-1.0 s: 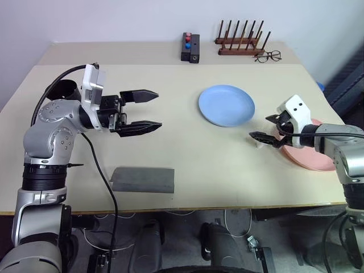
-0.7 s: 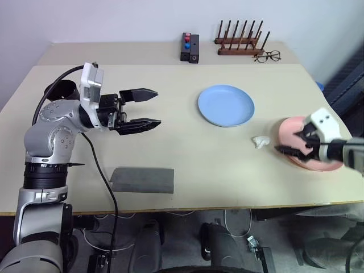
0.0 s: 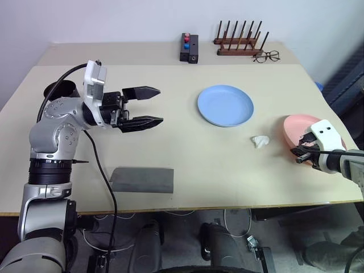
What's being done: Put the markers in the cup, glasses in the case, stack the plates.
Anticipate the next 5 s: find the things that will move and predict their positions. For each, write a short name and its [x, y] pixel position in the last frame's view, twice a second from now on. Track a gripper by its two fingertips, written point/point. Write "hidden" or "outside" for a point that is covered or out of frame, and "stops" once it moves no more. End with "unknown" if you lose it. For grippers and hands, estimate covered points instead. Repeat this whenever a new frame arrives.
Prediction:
pink plate: [314, 140] [281, 110] [237, 94] [223, 100] [222, 102] stops
crumpled white tissue: [261, 141] [258, 140] [257, 139] [257, 139] [257, 139] [255, 139] [241, 127] [244, 129] [244, 128] [246, 125] [258, 118]
left gripper: [160, 92]/[163, 119] [154, 87]/[159, 114] [145, 83]/[152, 111] [144, 87]/[152, 114] [150, 93]/[156, 121] [158, 100]/[162, 127] [155, 102]/[160, 128] stops
right gripper: [299, 143]/[290, 150] [267, 118]/[263, 121] [226, 107]/[223, 112] [226, 105]/[219, 118] [250, 110]/[235, 127] [266, 132]/[249, 143] [254, 130]/[250, 133] [247, 115]/[243, 119] [250, 120]/[236, 129] [248, 122]/[240, 126] [260, 116]/[252, 119]

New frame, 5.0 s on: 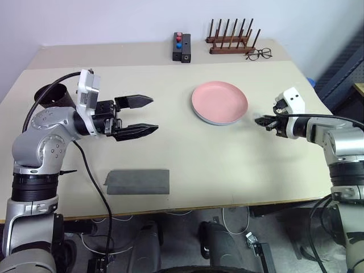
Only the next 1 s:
crumpled white tissue: [260, 119] [231, 103] [227, 105]
left gripper: [154, 100]/[159, 126] [152, 100]/[157, 126] [141, 103]/[149, 128]
right gripper: [262, 117]/[254, 120] [242, 102]/[228, 110] [234, 114]/[226, 139]

